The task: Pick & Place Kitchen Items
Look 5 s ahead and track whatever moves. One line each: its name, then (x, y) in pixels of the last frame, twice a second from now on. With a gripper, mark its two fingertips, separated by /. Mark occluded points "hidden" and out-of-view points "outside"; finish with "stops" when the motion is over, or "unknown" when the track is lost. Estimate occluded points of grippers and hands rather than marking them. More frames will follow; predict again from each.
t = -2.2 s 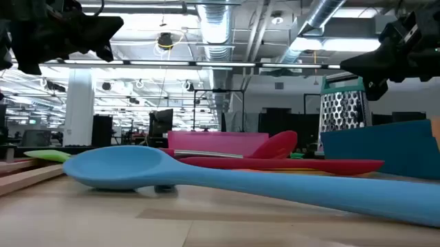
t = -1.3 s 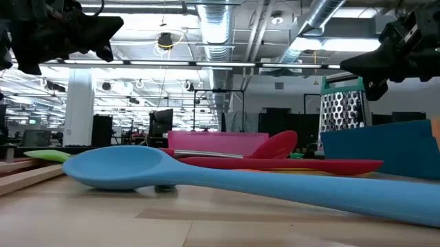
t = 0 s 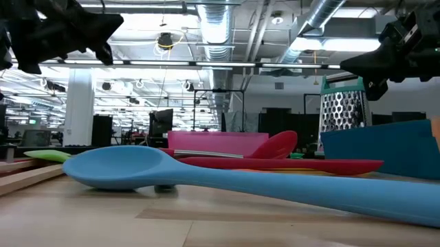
wooden-handled utensil: hidden hidden hidden hidden hidden hidden hidden hidden (140, 150) hidden (146, 137)
robot's left gripper: (124, 19)/(123, 18) (128, 21)/(127, 20) outside outside (155, 13)/(157, 4) (148, 60)/(139, 50) (149, 104)/(136, 101) (155, 135)/(141, 133) (154, 154)/(139, 154) (146, 162)/(141, 162) (148, 148)/(148, 148)

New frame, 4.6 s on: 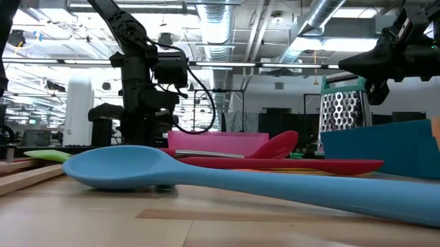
wooden-handled utensil: hidden (146, 137) hidden hidden hidden hidden hidden hidden (137, 141) (153, 97) (168, 52)
robot's left gripper: (144, 162)/(143, 162) (152, 135)/(152, 135) (177, 40)/(177, 40) outside (163, 86)/(164, 82) (152, 131)/(153, 129) (159, 151)/(159, 152) (153, 169)/(153, 171) (155, 162)/(155, 162) (170, 101)/(170, 101) (188, 6)/(188, 5)
robot's right gripper: (337, 68)/(337, 68) (337, 68)/(337, 68) (335, 61)/(335, 63) (338, 35)/(337, 44) (325, 57)/(326, 67) (323, 60)/(325, 71) (323, 60)/(325, 70) (323, 60)/(325, 70) (323, 60)/(325, 70) (323, 58)/(325, 68) (317, 35)/(318, 50)

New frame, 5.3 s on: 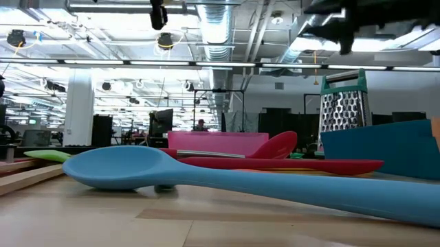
wooden-handled utensil: hidden hidden hidden hidden hidden hidden hidden hidden hidden (291, 5) (324, 10)
robot's right gripper: (301, 11)/(302, 28) outside outside outside outside outside outside outside outside outside outside

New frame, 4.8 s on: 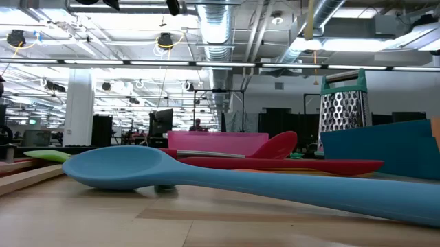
wooden-handled utensil: (311, 8) (350, 17) (397, 34) hidden hidden hidden hidden hidden hidden hidden hidden
robot's right gripper: outside outside (373, 25)/(373, 25) outside outside outside outside outside outside outside outside

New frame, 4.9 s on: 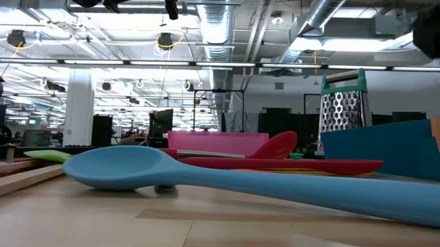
robot's left gripper: outside outside outside outside (157, 6)/(157, 5) (156, 57)/(156, 56) (156, 73)/(153, 63) (155, 121)/(151, 113) (166, 133)/(159, 130) (171, 141)/(166, 139) (169, 155)/(166, 155)

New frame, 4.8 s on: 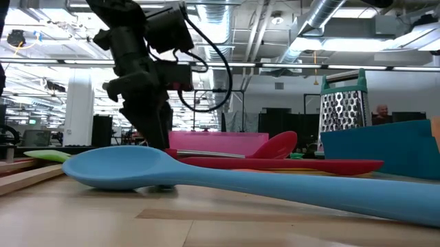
red slotted spoon with metal shaft: (213, 152) (210, 136) (208, 121) (205, 106) (193, 135) (186, 152) (186, 152) (186, 152) (186, 152) (181, 152) (180, 122)
robot's left gripper: (169, 152)/(165, 151) (166, 157)/(165, 157) (164, 155)/(164, 155) (179, 95)/(179, 94) (185, 74)/(185, 73) (180, 94)/(179, 91) (176, 142)/(174, 137) (177, 145)/(174, 143) (174, 163)/(169, 164) (166, 166)/(166, 166) (174, 135)/(175, 133)

